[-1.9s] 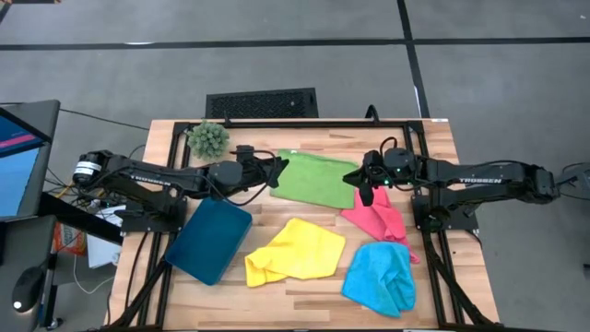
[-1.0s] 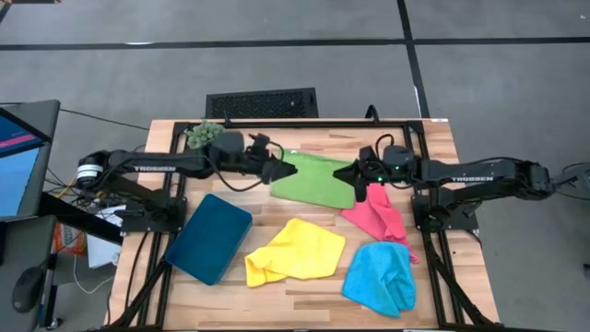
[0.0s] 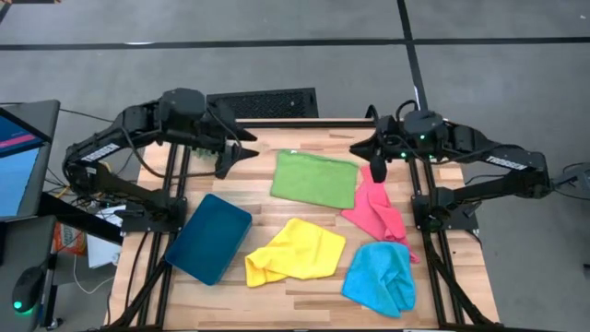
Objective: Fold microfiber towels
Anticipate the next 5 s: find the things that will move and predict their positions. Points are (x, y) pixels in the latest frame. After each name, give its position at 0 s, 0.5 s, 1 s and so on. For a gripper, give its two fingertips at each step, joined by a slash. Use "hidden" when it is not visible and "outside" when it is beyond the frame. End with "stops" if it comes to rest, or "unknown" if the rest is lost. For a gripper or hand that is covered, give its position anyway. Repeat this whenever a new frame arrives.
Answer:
robot's left gripper: (258, 139)/(260, 153) (278, 172)/(280, 184) (280, 188)/(284, 198) (290, 195)/(293, 205) (290, 194)/(293, 204) (299, 193)/(303, 202) (314, 194)/(316, 203) (324, 196)/(327, 206) (321, 194)/(324, 204) (317, 198)/(320, 208) (317, 197)/(320, 207)
robot's right gripper: (351, 151)/(352, 147) (345, 181)/(346, 177) (347, 196)/(349, 192) (353, 201)/(356, 198) (351, 201)/(353, 198) (343, 203)/(346, 200) (343, 209)/(345, 206) (348, 212)/(351, 206) (347, 212)/(350, 207) (349, 213)/(352, 208) (350, 207)/(353, 202)

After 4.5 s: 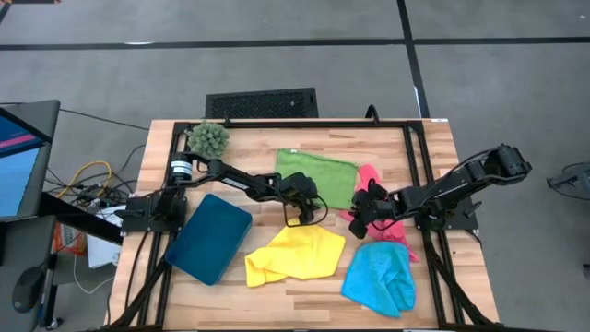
robot's left gripper: (317, 198)/(320, 208) (317, 197)/(320, 207) (316, 197)/(319, 207) (316, 197)/(318, 207) (315, 197)/(318, 206) (314, 196)/(318, 205) (316, 184)/(320, 193) (302, 176)/(305, 183) (288, 180)/(290, 184) (285, 182)/(289, 183) (288, 171)/(291, 172)
robot's right gripper: (349, 213)/(352, 208) (350, 207)/(353, 202) (348, 205)/(350, 200) (347, 207)/(350, 201) (348, 208)/(351, 202) (345, 210)/(347, 204) (348, 191)/(353, 189) (340, 195)/(345, 194) (361, 214)/(366, 213) (364, 204)/(370, 204) (347, 193)/(357, 193)

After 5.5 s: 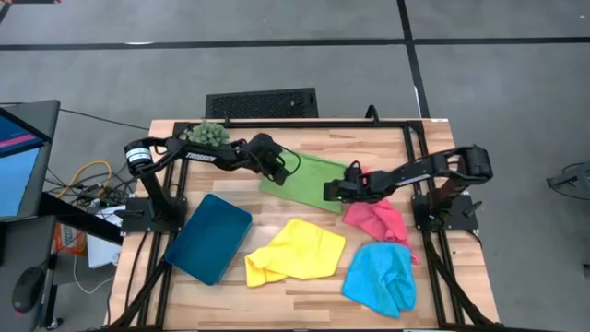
robot's left gripper: (286, 170)/(289, 173) (283, 172)/(286, 174) (286, 177)/(288, 180) (284, 174)/(287, 178) (281, 170)/(284, 172) (282, 174)/(285, 177) (281, 179)/(284, 182) (289, 182)/(291, 184) (300, 173)/(302, 177) (300, 169)/(304, 174) (311, 156)/(315, 158)
robot's right gripper: (336, 192)/(346, 193) (337, 191)/(343, 191) (336, 191)/(339, 191) (333, 198)/(342, 198) (326, 208)/(335, 207) (331, 211)/(338, 210) (337, 202)/(344, 200) (341, 187)/(348, 186) (352, 182)/(360, 181) (352, 182)/(365, 180) (353, 171)/(365, 168)

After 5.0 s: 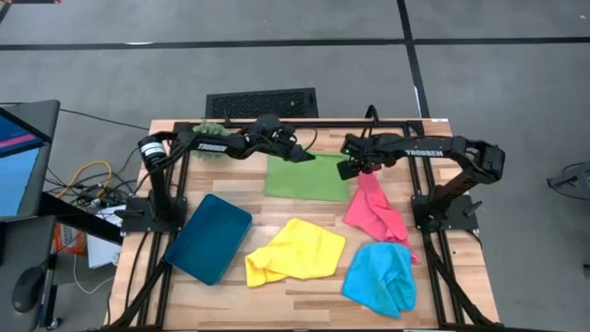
green microfiber towel: (307, 176) (307, 176) (307, 176) (307, 176) (307, 176) (307, 176) (306, 176) (301, 177) (295, 177) stops
robot's left gripper: (311, 156)/(315, 158) (323, 152)/(326, 153) (323, 161)/(327, 164) (319, 161)/(322, 163) (317, 163)/(320, 165) (316, 167)/(318, 168) (313, 171)/(314, 171) (310, 161)/(309, 162) (303, 158)/(300, 159) (293, 163)/(291, 166) (291, 165)/(290, 168)
robot's right gripper: (353, 171)/(365, 168) (358, 170)/(369, 167) (357, 171)/(367, 171) (344, 180)/(355, 180) (338, 181)/(348, 180) (342, 181)/(348, 181) (345, 181)/(346, 181) (336, 176)/(336, 176) (314, 179)/(315, 179) (303, 177)/(303, 177) (301, 178)/(302, 178)

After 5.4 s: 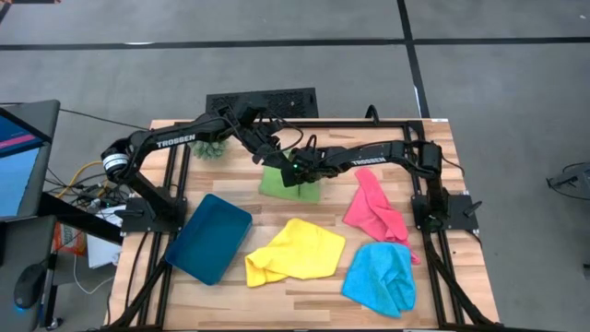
robot's left gripper: (291, 164)/(290, 168) (287, 163)/(286, 168) (286, 163)/(285, 168) (286, 162)/(286, 167) (285, 162)/(285, 167) (274, 172)/(275, 178) (266, 182)/(271, 186) (259, 178)/(267, 181) (261, 173)/(270, 175) (265, 180)/(273, 181) (272, 178)/(272, 179)
robot's right gripper: (296, 179)/(303, 177) (296, 182)/(306, 178) (295, 193)/(303, 191) (295, 197)/(301, 195) (291, 196)/(297, 194) (304, 181)/(312, 179) (308, 185)/(319, 183) (314, 188)/(324, 185) (317, 189)/(327, 186) (323, 188)/(333, 185) (312, 182)/(318, 179)

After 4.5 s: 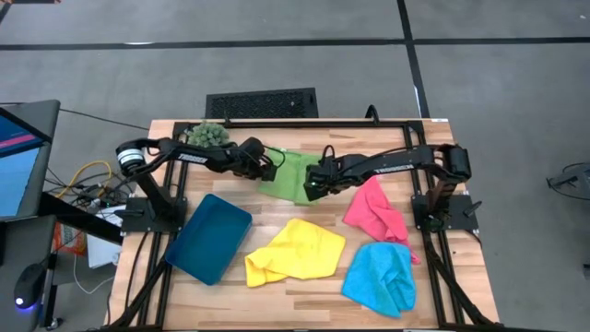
green microfiber towel: (290, 176) (292, 177) (296, 178) (297, 178) (300, 179) (304, 180) (307, 181) (313, 181) (315, 181) stops
robot's left gripper: (265, 180)/(273, 181) (272, 178)/(272, 179) (274, 179)/(275, 179) (275, 181)/(276, 181) (282, 176)/(283, 176) (289, 179)/(289, 179) (300, 180)/(300, 180) (311, 183)/(311, 183) (315, 180)/(315, 180) stops
robot's right gripper: (323, 188)/(333, 185) (312, 182)/(318, 179) (316, 185)/(317, 185) (316, 183)/(317, 183) (316, 176)/(316, 176) (322, 179)/(322, 179) (323, 179)/(323, 179) (332, 176)/(333, 176) (332, 184)/(332, 184) stops

